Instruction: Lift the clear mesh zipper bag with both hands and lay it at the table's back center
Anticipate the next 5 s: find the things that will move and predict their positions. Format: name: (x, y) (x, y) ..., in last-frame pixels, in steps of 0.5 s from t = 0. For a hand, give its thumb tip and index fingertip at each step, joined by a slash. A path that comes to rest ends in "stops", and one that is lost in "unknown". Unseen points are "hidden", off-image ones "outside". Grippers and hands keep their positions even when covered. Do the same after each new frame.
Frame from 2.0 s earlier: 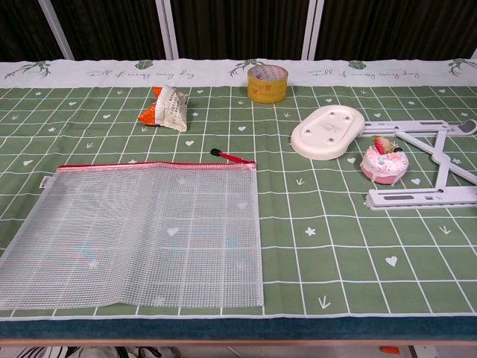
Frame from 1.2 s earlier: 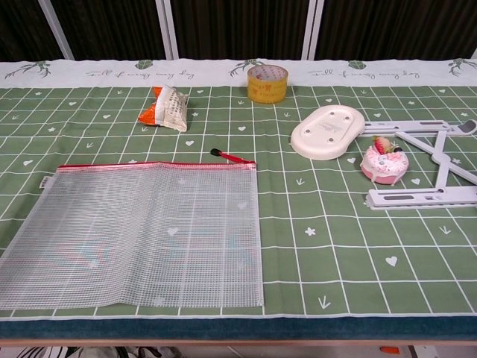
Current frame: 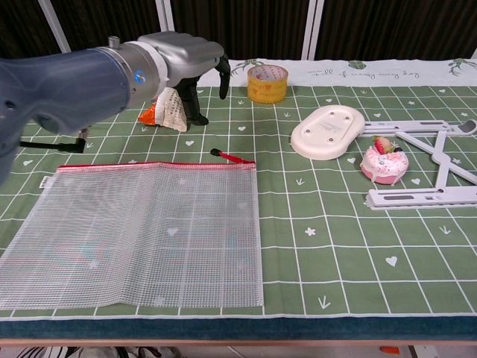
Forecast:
clear mesh zipper bag: (139, 236) (139, 236) (139, 236) (139, 236) (139, 236) (140, 234) (168, 214) (212, 185) (233, 173) (241, 168) (241, 168)
left robot hand: (205, 122)/(223, 97) (218, 146)/(230, 128) (218, 158)/(228, 143) (217, 163)/(225, 151) (216, 162)/(224, 154) (225, 144)/(232, 137) (253, 94)/(261, 84) (284, 43)/(292, 33) (296, 19)/(306, 10) (300, 8)/(310, 1) (297, 8)/(307, 1)
right robot hand: outside outside outside outside outside outside outside outside (329, 75)/(332, 64) (315, 74)/(324, 61) (296, 69)/(312, 58)

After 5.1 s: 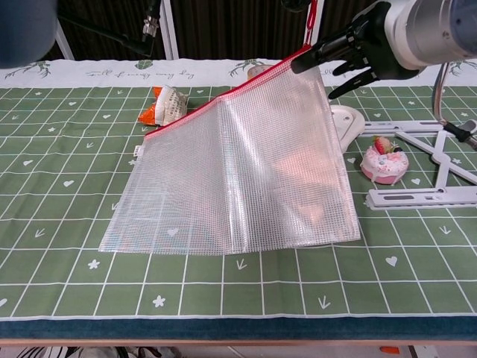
clear mesh zipper bag: (241, 169) (241, 166) (241, 164) (242, 162) (253, 150) (274, 127) (273, 94) (265, 66) (274, 56) (276, 62) (274, 119)
left robot hand: (297, 9)/(306, 1) (296, 2)/(306, 0) (294, 1)/(303, 0) (290, 2)/(300, 0) (254, 10)/(263, 2) (223, 24)/(231, 14) (198, 22)/(206, 11) outside outside outside (82, 8)/(94, 0)
right robot hand: (293, 67)/(309, 57) (294, 57)/(309, 54) (300, 52)/(306, 52) (302, 48)/(308, 48) (309, 29)/(315, 31) (309, 6)/(317, 7) outside outside outside outside outside

